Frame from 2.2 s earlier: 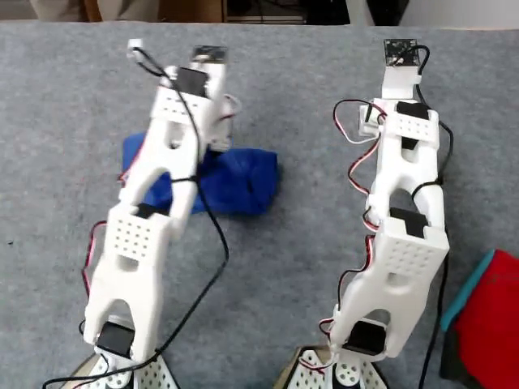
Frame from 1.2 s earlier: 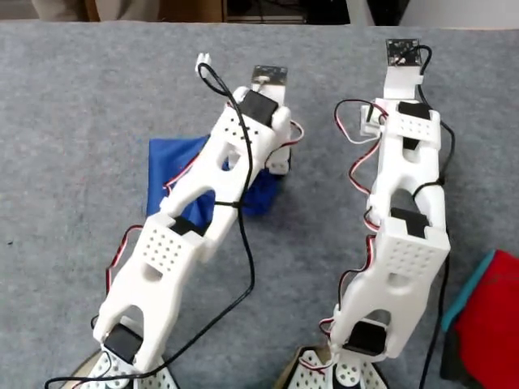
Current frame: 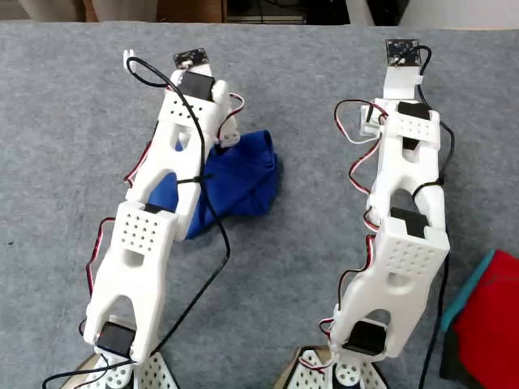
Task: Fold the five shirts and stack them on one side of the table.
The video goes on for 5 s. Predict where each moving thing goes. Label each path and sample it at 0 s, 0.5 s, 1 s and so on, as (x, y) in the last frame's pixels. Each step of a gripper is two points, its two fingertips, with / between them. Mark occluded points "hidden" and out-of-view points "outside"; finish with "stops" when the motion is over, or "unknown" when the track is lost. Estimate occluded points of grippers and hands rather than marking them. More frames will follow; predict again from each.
blue shirt: (213, 182) (211, 183) (209, 188) (212, 192) stops
left gripper: (205, 153)/(212, 152) (228, 176)/(235, 177) (247, 197)/(258, 200) (239, 168)/(264, 166) (227, 152)/(256, 150) (213, 150)/(240, 149) (193, 137)/(219, 135) (150, 130)/(176, 125) (109, 149)/(134, 142) (92, 166)/(117, 160) (82, 177)/(106, 170)
right gripper: (384, 138)/(394, 139) (391, 139)/(401, 141) (395, 141)/(405, 142) (397, 141)/(407, 143) (397, 141)/(407, 143) (397, 142)/(407, 143) (396, 143)/(406, 144) (391, 142)/(401, 143) (380, 172)/(397, 167) (363, 201)/(385, 194) (307, 195)/(330, 195)

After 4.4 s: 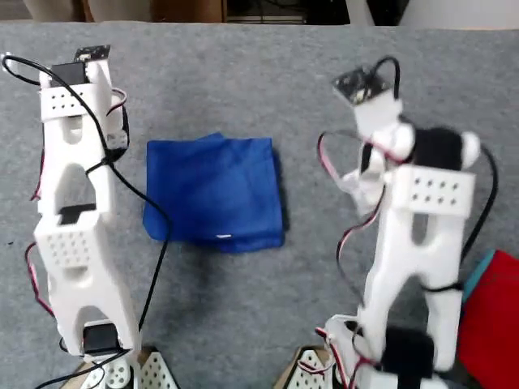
blue shirt: (214, 193) (214, 193) (214, 193) (213, 193) (214, 192) (229, 185) (342, 172) (461, 245) (511, 314) (508, 316) (501, 317)
left gripper: (94, 164)/(119, 158) (84, 175)/(108, 168) (74, 186)/(97, 179) (68, 192)/(91, 185) (68, 192)/(91, 185) (68, 192)/(91, 185) (68, 192)/(91, 185) (68, 192)/(91, 185) (68, 192)/(91, 185) (71, 192)/(93, 186) (71, 194)/(95, 188)
right gripper: (375, 203)/(396, 194) (318, 196)/(341, 195) (261, 190)/(286, 196) (227, 188)/(246, 196) (231, 189)/(237, 192) (259, 176)/(265, 177) (375, 152)/(383, 152) (489, 231)/(495, 235) (517, 327)/(517, 335) (517, 324)/(517, 342) outside

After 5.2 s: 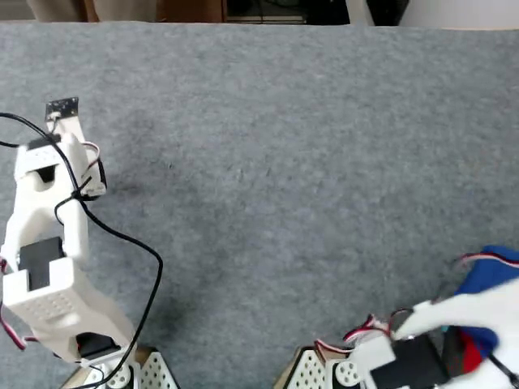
left gripper: (73, 201)/(96, 195) (58, 197)/(87, 191) (82, 253)/(104, 247) (97, 283)/(111, 278) (101, 288)/(109, 284) stops
right gripper: outside (464, 199)/(488, 205) (400, 236)/(421, 239) (355, 257)/(372, 257) (344, 261)/(356, 259) (345, 270)/(353, 268) (345, 275)/(353, 273) stops

